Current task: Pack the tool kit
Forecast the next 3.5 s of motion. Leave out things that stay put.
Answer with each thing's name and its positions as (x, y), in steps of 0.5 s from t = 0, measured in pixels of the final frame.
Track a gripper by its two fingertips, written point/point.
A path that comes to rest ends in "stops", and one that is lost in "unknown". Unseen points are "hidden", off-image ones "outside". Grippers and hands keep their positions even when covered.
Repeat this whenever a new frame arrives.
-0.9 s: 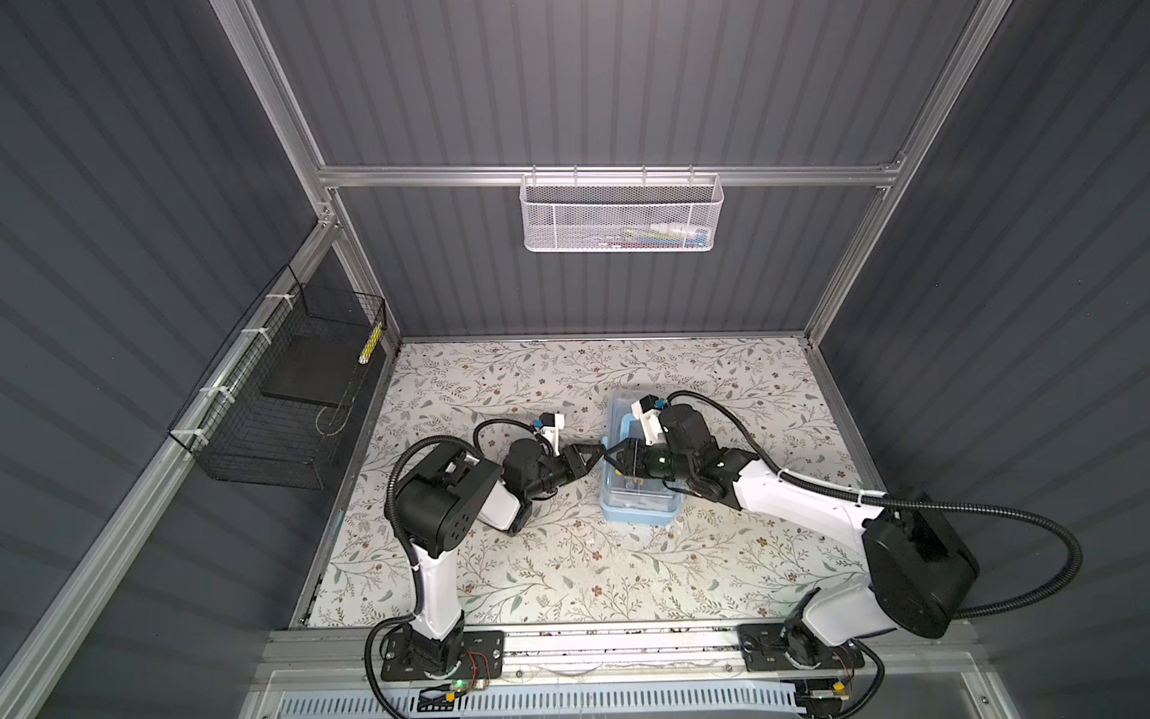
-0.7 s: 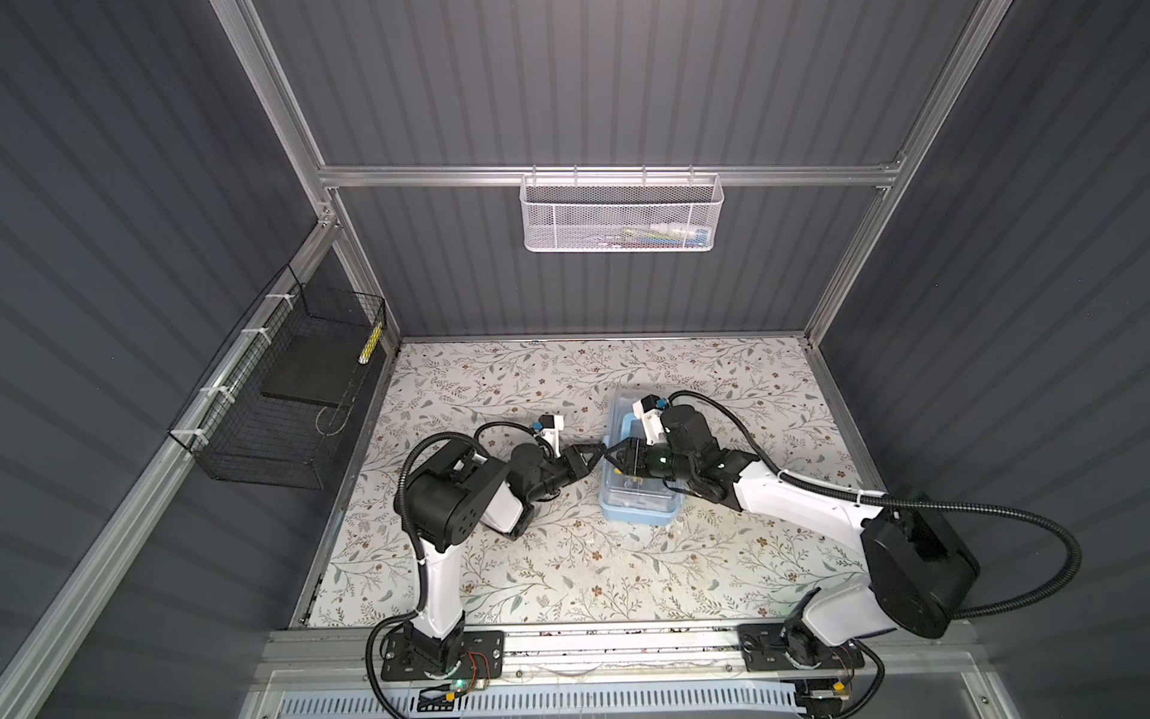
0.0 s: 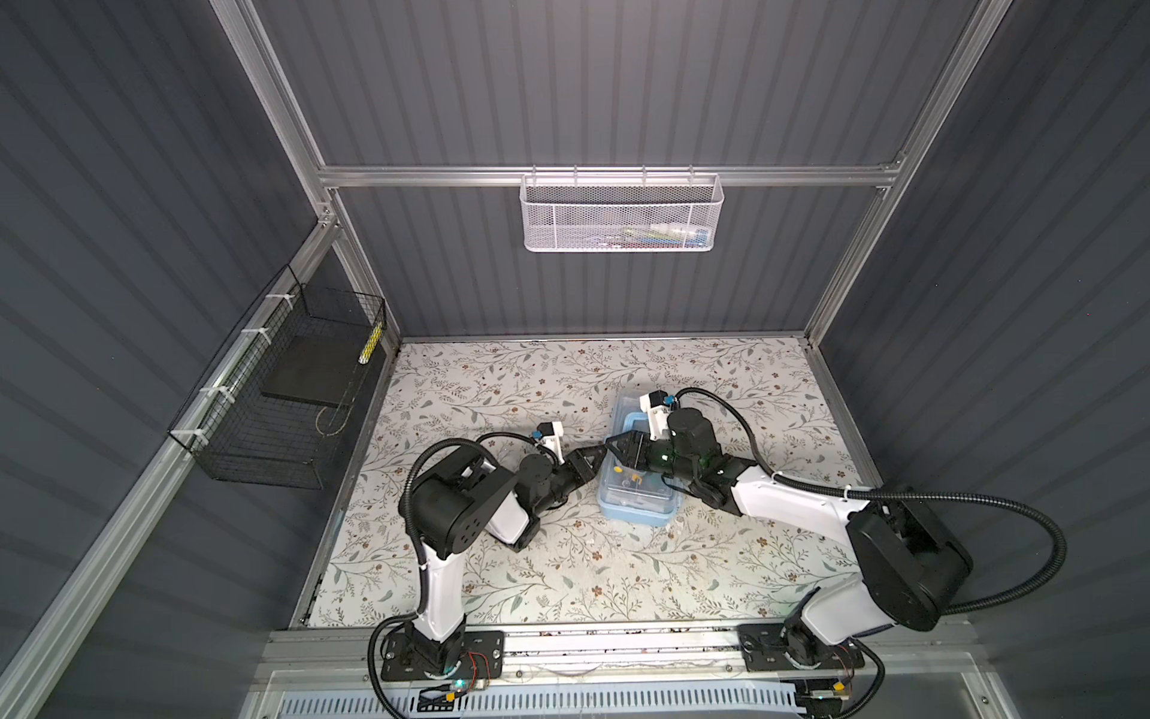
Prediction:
robot's left gripper: (602, 453)/(608, 449) (611, 463)/(625, 458) (554, 438)/(587, 427) (473, 412)/(518, 405) (417, 455)/(458, 440) (434, 445)/(475, 435) stops
robot's right gripper: (606, 444)/(616, 445) (637, 432)/(656, 435) (705, 417)/(725, 427) (730, 414)/(767, 427) (734, 423)/(776, 434) (762, 423)/(811, 434) (759, 431)/(805, 440) (759, 421)/(804, 428)

